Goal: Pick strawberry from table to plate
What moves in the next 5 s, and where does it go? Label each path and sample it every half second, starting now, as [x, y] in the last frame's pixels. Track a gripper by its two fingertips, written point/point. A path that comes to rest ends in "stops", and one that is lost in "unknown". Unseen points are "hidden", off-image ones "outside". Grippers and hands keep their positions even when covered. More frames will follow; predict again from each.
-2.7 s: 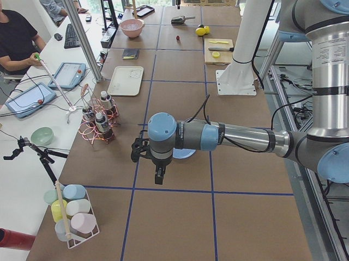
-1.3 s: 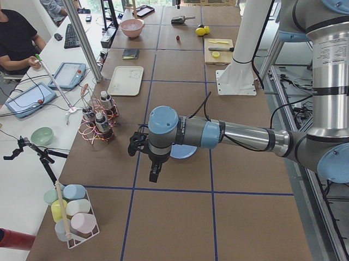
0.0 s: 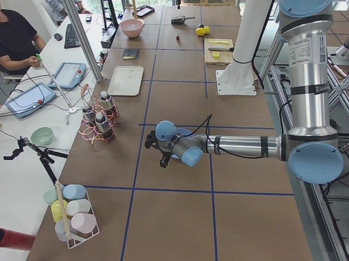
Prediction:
blue plate: [181, 143] [181, 143] [181, 143] [181, 143] [179, 139] [173, 116] [174, 95] [178, 80] stops
robot's left gripper: [166, 164]/[173, 150] [169, 163]/[176, 149] [170, 163]/[176, 150] [171, 163]/[176, 152] [173, 158]/[175, 155] [167, 136]/[167, 135] [171, 102]/[171, 101] [178, 92]/[178, 91] [177, 91]/[178, 90] [173, 90]/[174, 83] [171, 90]/[172, 78]
robot's right gripper: [180, 11]/[178, 7] [180, 11]/[178, 7] [180, 11]/[178, 7] [180, 11]/[178, 7] [180, 11]/[178, 7] [180, 11]/[178, 7] [180, 11]/[178, 7] [180, 11]/[178, 7] [180, 11]/[179, 7] [181, 13]/[179, 9] [182, 27]/[181, 23]

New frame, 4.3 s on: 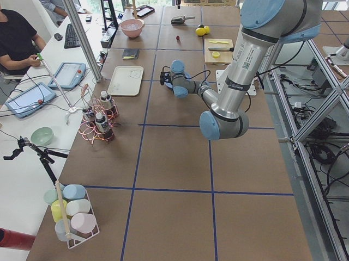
red strawberry: [178, 38] [178, 38] [178, 38] [178, 38] [178, 38] [178, 38] [178, 38] [177, 43] [176, 54] hidden hidden
robot's left gripper: [175, 91]/[175, 88] [172, 89]/[173, 78] [171, 94]/[171, 82] stops
robot's right gripper: [180, 11]/[179, 7] [182, 20]/[181, 16] [181, 34]/[181, 29] [180, 39]/[180, 34] [179, 42]/[179, 36] [179, 42]/[179, 37] [179, 42]/[179, 39] [178, 43]/[178, 41] [178, 61]/[179, 59] [177, 78]/[178, 76] [179, 85]/[180, 83]

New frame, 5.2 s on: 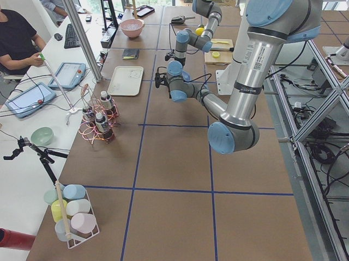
robot's left gripper: [171, 97]/[171, 84] [171, 97]/[171, 84] [171, 97]/[171, 85] [171, 97]/[171, 85] [171, 98]/[171, 85] [168, 107]/[168, 94] [165, 132]/[169, 119] [162, 154]/[170, 140] [157, 178]/[166, 162] [166, 184]/[171, 166] [168, 184]/[172, 165]
robot's right gripper: [180, 86]/[181, 83] [180, 86]/[181, 84] [180, 86]/[181, 84] [179, 86]/[181, 83] [179, 81]/[182, 76] [175, 59]/[178, 55] [172, 34]/[173, 29] [174, 18]/[173, 12] [176, 13]/[175, 8] stops

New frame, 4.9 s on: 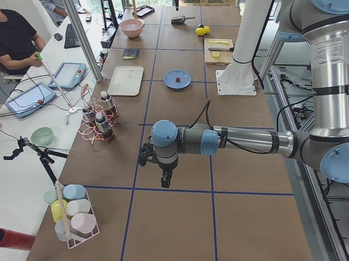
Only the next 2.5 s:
robot's left gripper: [168, 184]/[172, 165] [166, 183]/[171, 164] [164, 182]/[169, 163] [160, 181]/[166, 163] [165, 187]/[171, 168] [166, 188]/[172, 170]

